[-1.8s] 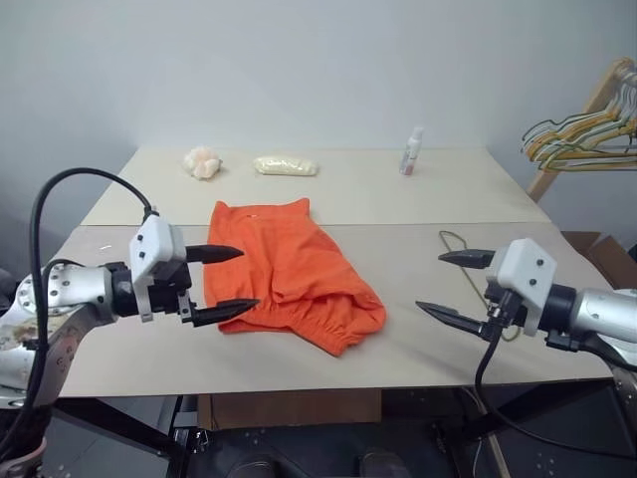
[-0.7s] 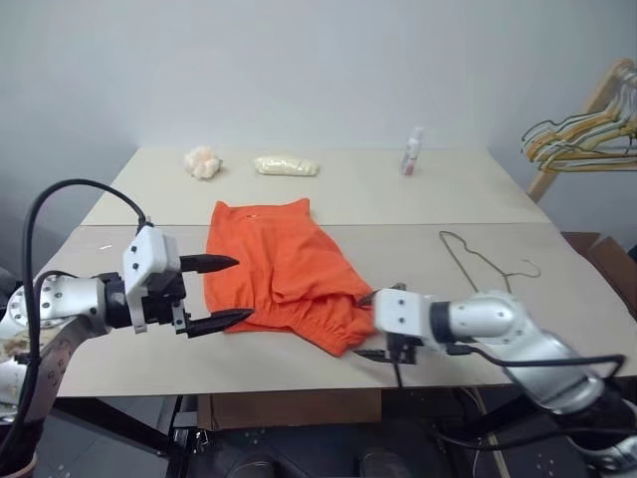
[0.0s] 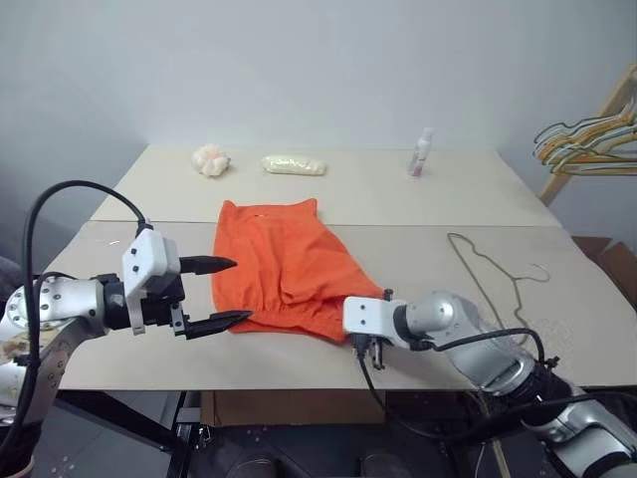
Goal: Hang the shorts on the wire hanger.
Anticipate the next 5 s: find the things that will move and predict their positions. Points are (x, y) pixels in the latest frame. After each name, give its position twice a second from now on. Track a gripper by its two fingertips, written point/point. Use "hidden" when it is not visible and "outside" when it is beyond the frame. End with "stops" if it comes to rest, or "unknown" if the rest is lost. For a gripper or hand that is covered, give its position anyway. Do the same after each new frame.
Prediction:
orange shorts: (295, 273) (324, 273) (336, 273) (336, 273) (336, 273) (340, 278) (343, 283) (344, 284) (342, 284) (314, 291) (302, 317)
olive green wire hanger: (500, 282) (488, 275) (483, 273) (485, 273) (482, 273) (482, 273) (482, 273) (482, 273) (479, 272) (468, 267) (476, 271)
left gripper: (238, 264)/(253, 313) (242, 260)/(257, 309) (246, 261)/(260, 310) (248, 262)/(261, 312) (248, 265)/(260, 314) (244, 268)/(251, 315) (240, 270)/(242, 315) (249, 276)/(245, 309) (248, 288)/(246, 301) (212, 330)/(212, 336) (192, 376)/(192, 382)
right gripper: (348, 331)/(348, 338) (414, 292)/(414, 298) (425, 279)/(426, 310) (371, 305)/(370, 345) (323, 327)/(322, 347) (351, 328)/(351, 341) (379, 330)/(379, 336) (388, 328)/(389, 332) (389, 325)/(390, 329) (380, 311)/(381, 316) (392, 337)/(393, 342)

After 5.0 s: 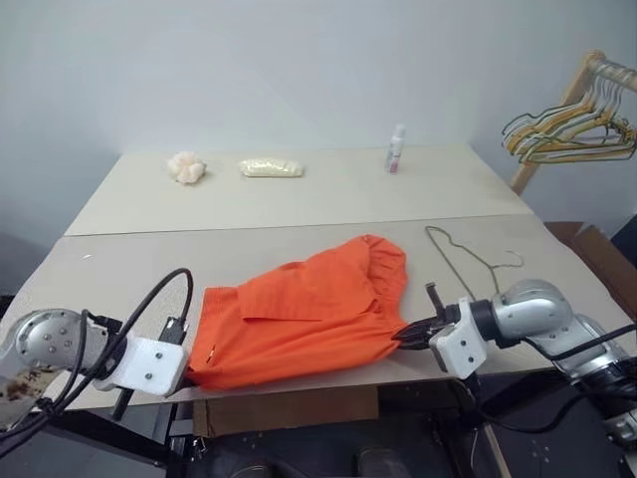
orange shorts: (302, 317) (304, 102) (311, 161) (296, 237) (284, 291) (289, 305) (297, 309) stops
olive green wire hanger: (476, 271) (478, 270) (455, 260) (455, 261) (457, 262) (468, 267) (478, 271) (479, 270) (479, 270) (464, 231) (393, 207)
left gripper: (192, 376)/(192, 382) (189, 28)/(191, 34) (231, 110)/(231, 116) (216, 276)/(216, 282) (207, 390)/(207, 396) (219, 341)/(222, 374) (252, 246)/(267, 301) (261, 246)/(276, 300) (271, 245)/(286, 298) (275, 236)/(291, 287) (264, 205)/(283, 249)
right gripper: (392, 337)/(393, 342) (402, 45)/(400, 51) (390, 154)/(389, 160) (371, 235)/(371, 240) (366, 296)/(366, 301) (409, 293)/(403, 317) (469, 265)/(447, 300) (480, 277)/(466, 301) (490, 289)/(485, 301) (488, 261)/(484, 278) (449, 213)/(446, 227)

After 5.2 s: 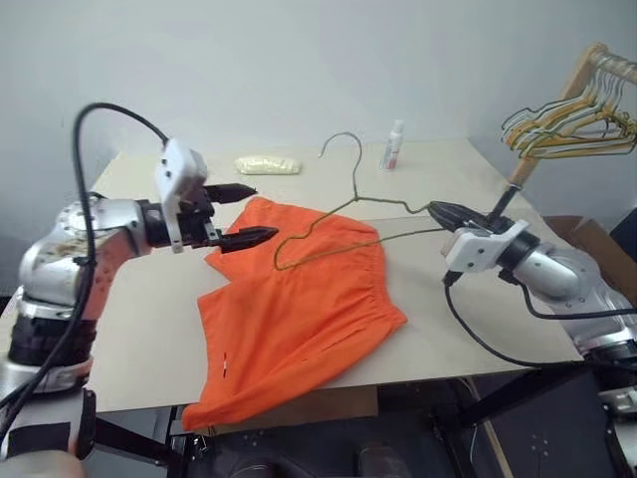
olive green wire hanger: (356, 218) (336, 211) (332, 203) (322, 201) (329, 240) (331, 240) (394, 264) (456, 287) (471, 297) (442, 304) (420, 286)
left gripper: (258, 191)/(279, 230) (281, 237)/(294, 275) (282, 252)/(286, 264) (271, 252)/(271, 256) (264, 274)/(264, 278) (267, 274)/(267, 278) (273, 261)/(275, 283) (279, 247)/(284, 288) (279, 241)/(286, 288) (272, 247)/(279, 294) (270, 245)/(277, 293)
right gripper: (428, 204)/(428, 209) (410, 192)/(410, 197) (410, 188)/(408, 199) (413, 195)/(402, 237) (388, 226)/(387, 270) (386, 247)/(384, 267) (428, 293)/(427, 306) (471, 338)/(470, 345) (479, 361)/(479, 365) (470, 373)/(470, 377) (439, 351)/(439, 355)

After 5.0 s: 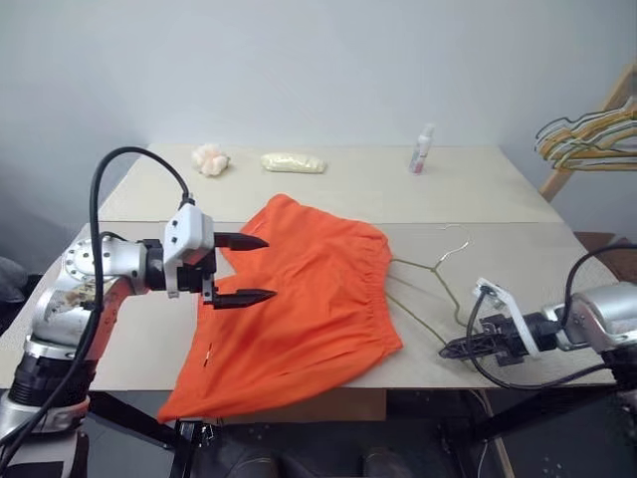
orange shorts: (290, 309) (292, 306) (295, 302) (293, 297) (280, 307) (274, 313) (270, 318) stops
olive green wire hanger: (420, 286) (407, 270) (399, 251) (369, 222) (317, 233) (303, 237) (299, 236) (297, 235) (294, 216) (293, 209) (288, 215)
left gripper: (270, 245)/(277, 293) (270, 246)/(277, 294) (269, 248)/(275, 295) (261, 227)/(263, 277) (245, 200)/(240, 250) (247, 218)/(237, 269) (247, 228)/(244, 268) (245, 248)/(245, 255) (246, 249)/(245, 253) (246, 246)/(245, 250) (241, 254)/(240, 258)
right gripper: (439, 351)/(439, 355) (421, 327)/(421, 331) (414, 308)/(414, 312) (398, 273)/(398, 278) (372, 265)/(372, 269) (364, 267)/(364, 272) (361, 267)/(361, 272) (361, 264)/(361, 271) (426, 220)/(404, 251) (370, 272)/(349, 289) (341, 282)/(341, 287)

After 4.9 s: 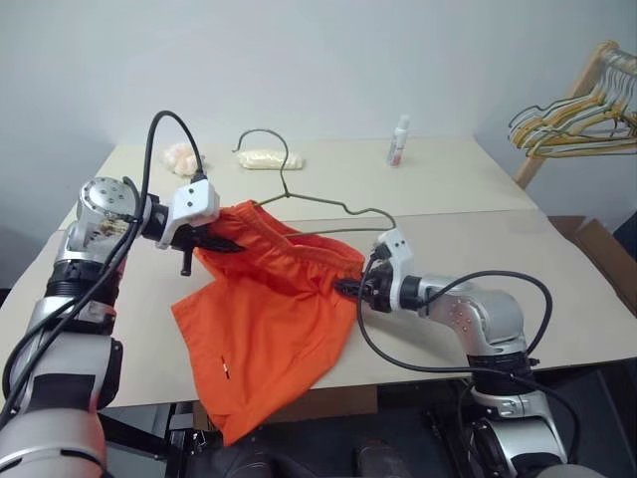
orange shorts: (266, 315) (282, 323) (294, 322) stops
olive green wire hanger: (292, 207) (273, 247) (271, 244) (265, 274) (285, 266) (287, 266) (287, 265) (290, 266) (295, 267) (303, 270) (312, 273)
left gripper: (245, 247)/(244, 251) (224, 280)/(223, 284) (222, 273)/(221, 277) (213, 299)/(212, 303) (232, 285)/(231, 289) (233, 284)/(233, 288) (235, 281)/(234, 285) (236, 281)/(235, 285) (208, 255)/(206, 299) (204, 257)/(204, 282) (200, 259)/(201, 265)
right gripper: (334, 283)/(334, 288) (367, 280)/(367, 285) (381, 275)/(381, 279) (382, 273)/(382, 277) (379, 265)/(367, 284) (341, 229)/(328, 256) (298, 242)/(290, 257) (284, 255)/(284, 259) (290, 257)/(290, 261) (298, 259)/(298, 263) (307, 261)/(307, 265)

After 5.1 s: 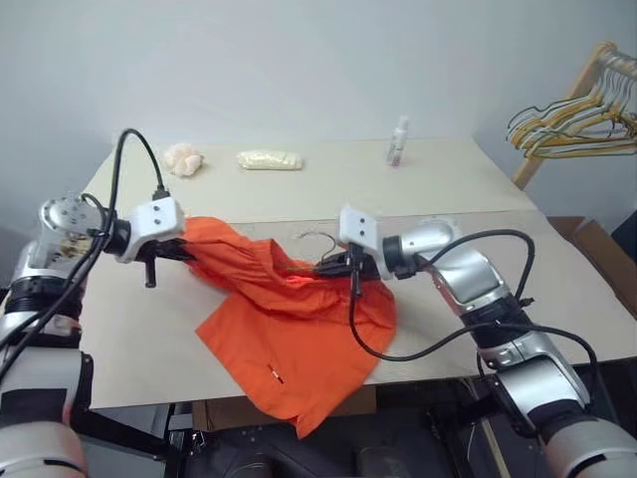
orange shorts: (294, 320) (297, 321) (302, 317) (318, 311) (326, 304) (323, 306) (323, 307) (324, 306) (324, 303) stops
olive green wire hanger: (317, 278) (326, 273) (325, 256) (326, 236) (331, 232) (327, 237) (326, 240) (325, 240) (323, 234) (322, 232) (321, 228)
left gripper: (195, 254)/(196, 259) (193, 269)/(193, 274) (212, 263)/(202, 290) (262, 233)/(258, 273) (276, 225)/(272, 260) (266, 207)/(264, 244) (265, 232)/(264, 266) (270, 251)/(269, 261) stops
right gripper: (313, 268)/(313, 272) (322, 263)/(322, 267) (320, 243)/(320, 248) (321, 224)/(321, 228) (327, 221)/(327, 225) (320, 227)/(320, 231) (319, 229)/(319, 233) (320, 228)/(319, 234) (354, 202)/(348, 236) (384, 222)/(376, 265) (379, 243)/(376, 260)

